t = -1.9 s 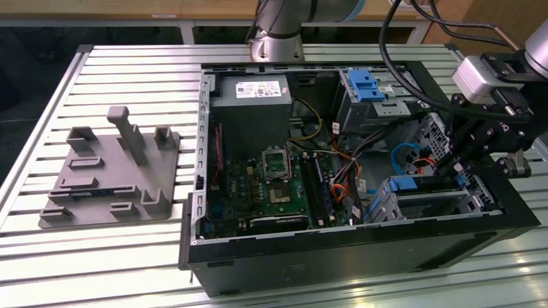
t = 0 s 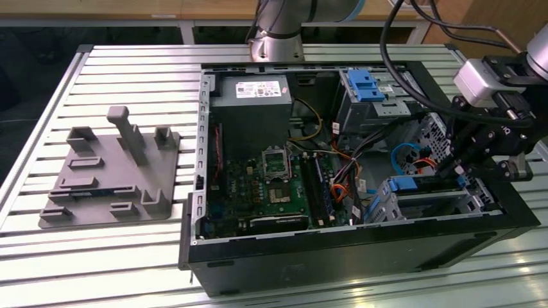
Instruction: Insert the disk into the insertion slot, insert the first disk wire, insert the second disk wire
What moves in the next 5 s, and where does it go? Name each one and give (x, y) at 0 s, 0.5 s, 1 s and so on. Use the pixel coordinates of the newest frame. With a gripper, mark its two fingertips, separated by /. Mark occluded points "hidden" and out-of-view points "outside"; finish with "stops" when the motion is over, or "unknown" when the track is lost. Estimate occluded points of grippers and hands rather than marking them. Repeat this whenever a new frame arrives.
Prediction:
gripper: (444, 175)/(446, 179) (443, 175)/(445, 179) (443, 176)/(445, 180) (443, 176)/(445, 180) (442, 177)/(444, 181) (442, 178)/(444, 182) (441, 179)/(443, 183) (440, 176)/(444, 185) (443, 168)/(450, 181) (450, 157)/(458, 170) (458, 145)/(466, 157)

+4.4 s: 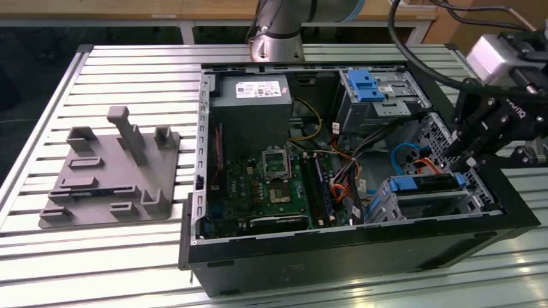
gripper: (449, 159)/(456, 172) (457, 147)/(464, 160) (460, 141)/(468, 154) (461, 141)/(468, 154) (461, 141)/(469, 154) (460, 140)/(468, 153) (457, 137)/(465, 149) (452, 137)/(461, 148) (441, 138)/(449, 148) (435, 139)/(443, 149) (435, 142)/(444, 152)

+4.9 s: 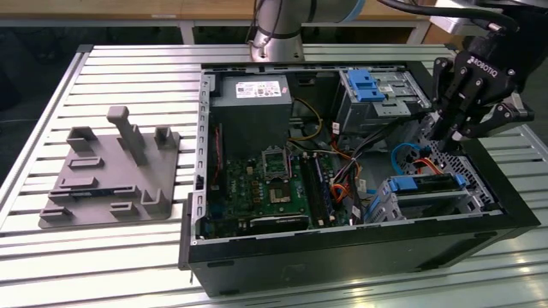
gripper: (434, 142)/(443, 152) (433, 144)/(442, 154) (429, 146)/(437, 156) (425, 148)/(434, 158) (424, 149)/(433, 159) (424, 149)/(432, 159) stops

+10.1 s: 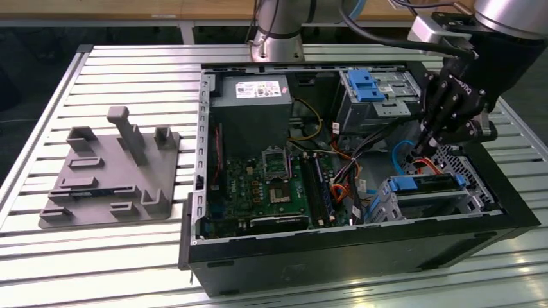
gripper: (419, 152)/(421, 155) (425, 152)/(427, 155) (428, 156)/(429, 159) (428, 155)/(429, 158) (429, 158)/(431, 162) (429, 159)/(431, 162) (431, 161)/(432, 164) (431, 162)/(433, 165) (432, 163)/(433, 167) stops

